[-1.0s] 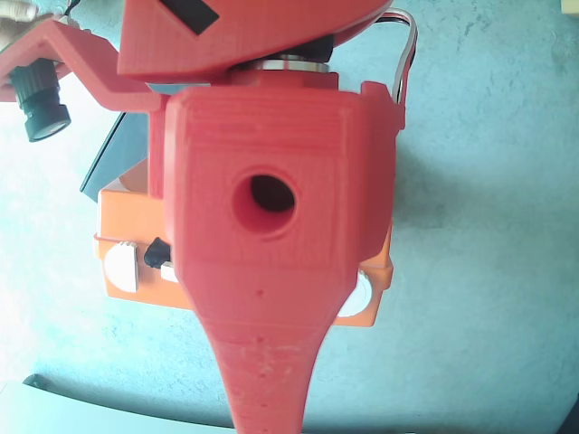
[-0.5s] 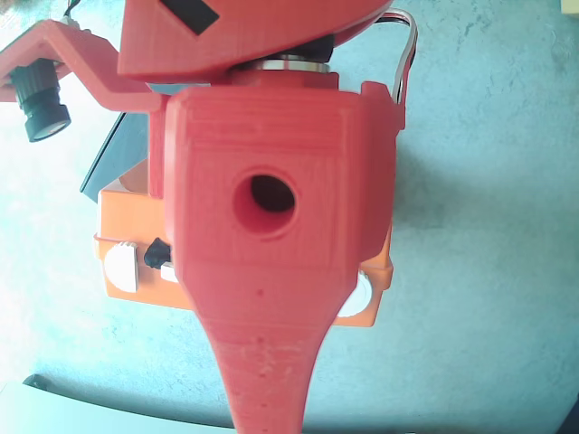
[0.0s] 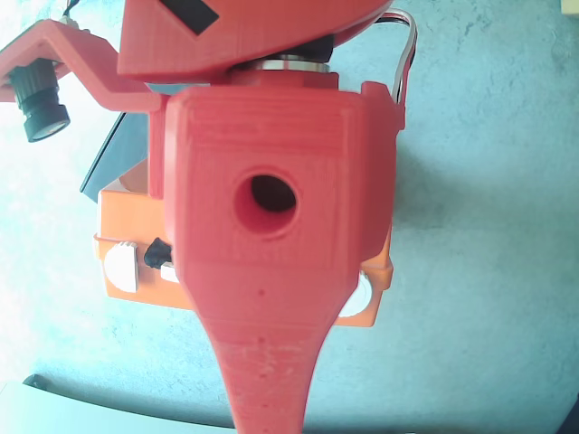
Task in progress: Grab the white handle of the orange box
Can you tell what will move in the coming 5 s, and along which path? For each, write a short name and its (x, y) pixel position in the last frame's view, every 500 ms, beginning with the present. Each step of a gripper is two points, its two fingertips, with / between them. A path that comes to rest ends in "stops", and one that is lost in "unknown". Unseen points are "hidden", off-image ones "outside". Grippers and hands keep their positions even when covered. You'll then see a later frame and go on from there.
red robot gripper: (270, 432)/(271, 416) (270, 432)/(271, 416) (270, 432)/(271, 416) (268, 432)/(269, 416) (262, 432)/(264, 415) (265, 410)/(266, 387) (233, 303)/(238, 279) (227, 256)/(232, 239) (235, 273)/(240, 245) (233, 300)/(240, 260) (227, 326)/(236, 287)

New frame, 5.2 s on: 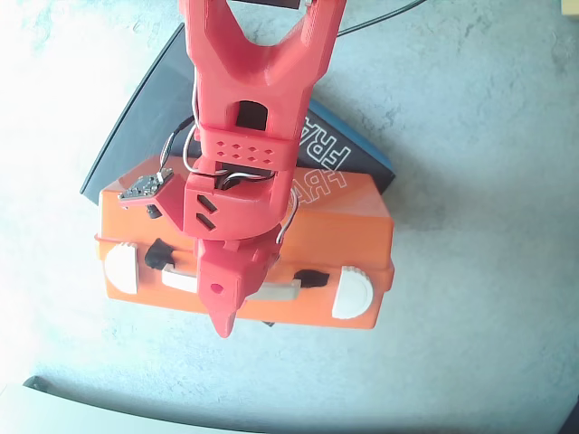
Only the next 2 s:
orange box with white handle: (245, 243) (256, 272) (250, 253) (252, 276) (257, 325)
red robot gripper: (224, 336)/(233, 298) (224, 362)/(231, 335) (213, 355)/(222, 330) (228, 401)/(235, 381) outside

